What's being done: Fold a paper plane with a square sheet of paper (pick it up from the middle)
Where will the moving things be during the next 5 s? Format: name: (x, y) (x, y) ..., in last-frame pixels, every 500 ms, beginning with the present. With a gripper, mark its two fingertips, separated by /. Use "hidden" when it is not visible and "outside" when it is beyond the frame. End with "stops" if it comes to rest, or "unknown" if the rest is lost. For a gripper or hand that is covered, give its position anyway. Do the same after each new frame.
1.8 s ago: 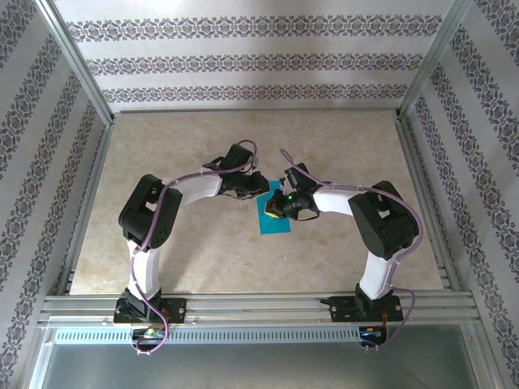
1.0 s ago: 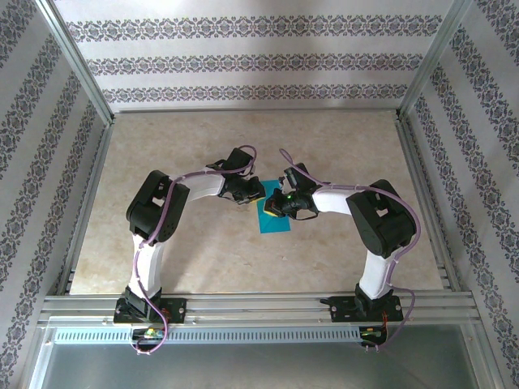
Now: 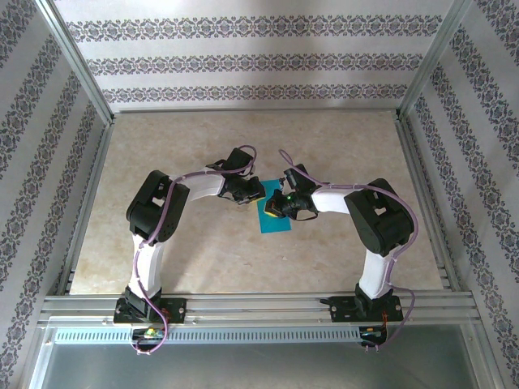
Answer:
robot's left gripper: (260, 198)/(263, 197) (260, 198)/(263, 197) (260, 198)/(263, 197) (260, 198)/(263, 197) (246, 191)/(250, 189) (240, 186)/(244, 184) (258, 200)/(261, 199) (262, 204)/(262, 204) (260, 207)/(260, 207) stops

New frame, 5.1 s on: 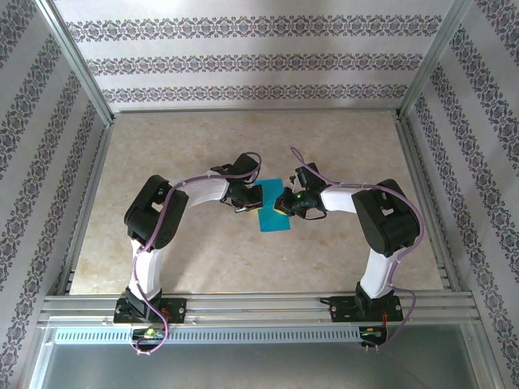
robot's left gripper: (259, 207)/(259, 207) (261, 205)/(263, 204) (270, 221)/(271, 221) (267, 224)/(268, 224) (264, 227)/(265, 227) (258, 225)/(258, 225) (262, 224)/(262, 224) stops
robot's right gripper: (275, 209)/(275, 209) (276, 209)/(276, 209) (276, 209)/(276, 209) (276, 209)/(276, 209) (276, 209)/(276, 209) (276, 209)/(276, 209) (275, 209)/(275, 209) (272, 212)/(272, 212) (269, 216)/(270, 216) (276, 210)/(276, 210) (297, 193)/(298, 193)

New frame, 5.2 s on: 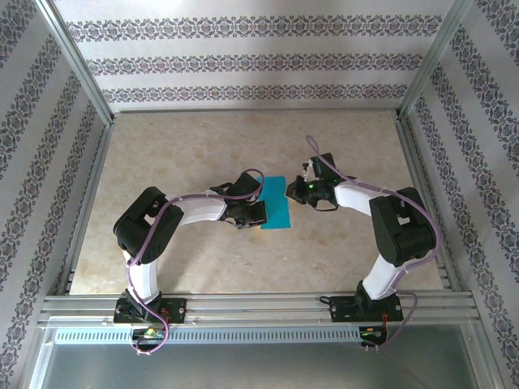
robot's left gripper: (263, 223)/(263, 223) (263, 223)/(264, 223) (265, 222)/(266, 222) (270, 216)/(272, 216) (271, 219)/(272, 219) (259, 230)/(260, 230) (266, 203)/(268, 202) (263, 203)/(264, 202) stops
robot's right gripper: (287, 195)/(287, 195) (280, 203)/(280, 203) (289, 193)/(290, 193) (278, 205)/(278, 206) (278, 208)/(278, 208) (278, 208)/(278, 208) (287, 191)/(294, 197) (288, 201)/(294, 207) (283, 202)/(289, 207) stops

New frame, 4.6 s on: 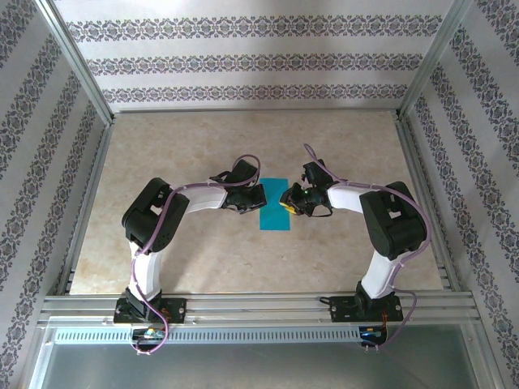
blue folded paper sheet: (274, 204) (274, 204) (275, 203) (274, 203) (270, 188) (263, 173) (260, 175) (257, 182) (219, 173) (220, 186) (221, 196)
robot's left gripper: (263, 204)/(263, 204) (263, 204)/(263, 204) (263, 204)/(263, 204) (263, 204)/(263, 203) (242, 186)/(253, 178) (255, 189)/(263, 174) (260, 183)/(263, 178) (254, 186)/(254, 186) (218, 175)/(219, 175) (224, 198)/(234, 202) (203, 192)/(232, 189)
robot's right gripper: (281, 203)/(286, 207) (283, 202)/(288, 206) (280, 200)/(283, 204) (276, 205)/(277, 206) (277, 185)/(277, 186) (268, 172)/(268, 172) (268, 173)/(268, 174) (293, 175)/(299, 183) (311, 175)/(328, 184) (314, 177)/(335, 186) (285, 192)/(303, 197)

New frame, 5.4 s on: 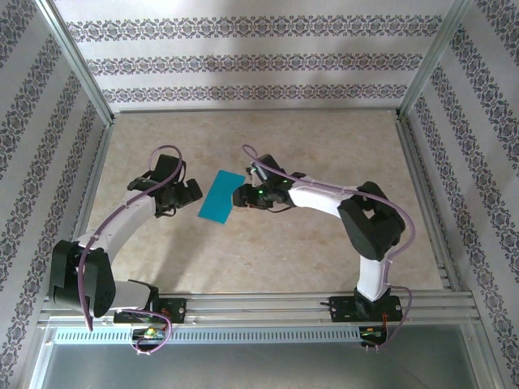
blue folded paper sheet: (221, 196) (222, 197) (248, 203) (252, 206) stops
robot's left gripper: (168, 206)/(194, 194) (170, 206)/(194, 192) (182, 204)/(204, 190) (204, 208)/(225, 195) (224, 219)/(238, 209) (234, 225)/(242, 219) (239, 226)/(245, 222) (246, 225)/(254, 222) (238, 230)/(249, 227) (242, 228)/(253, 226) (243, 223)/(255, 220)
robot's right gripper: (235, 202)/(247, 204) (217, 212)/(227, 213) (250, 221)/(259, 219) (255, 203)/(264, 204) (258, 206)/(266, 209) stops

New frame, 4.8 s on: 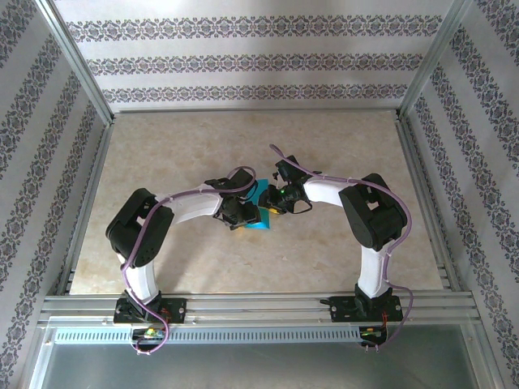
robot's left gripper: (244, 226)/(256, 223) (240, 215)/(252, 212) (238, 216)/(250, 212) (230, 218)/(242, 213) (234, 221)/(246, 215) (238, 226)/(248, 221) (219, 212)/(229, 206) (206, 218)/(215, 210) (208, 218)/(217, 210) (221, 214)/(229, 206) (241, 211)/(249, 202)
robot's right gripper: (261, 207)/(268, 210) (261, 207)/(268, 210) (261, 207)/(268, 210) (259, 208)/(266, 210) (262, 220)/(268, 222) (262, 219)/(268, 222) (253, 209)/(264, 209) (249, 225)/(264, 215) (251, 227)/(266, 218) (256, 223)/(268, 218) (256, 221)/(267, 218)

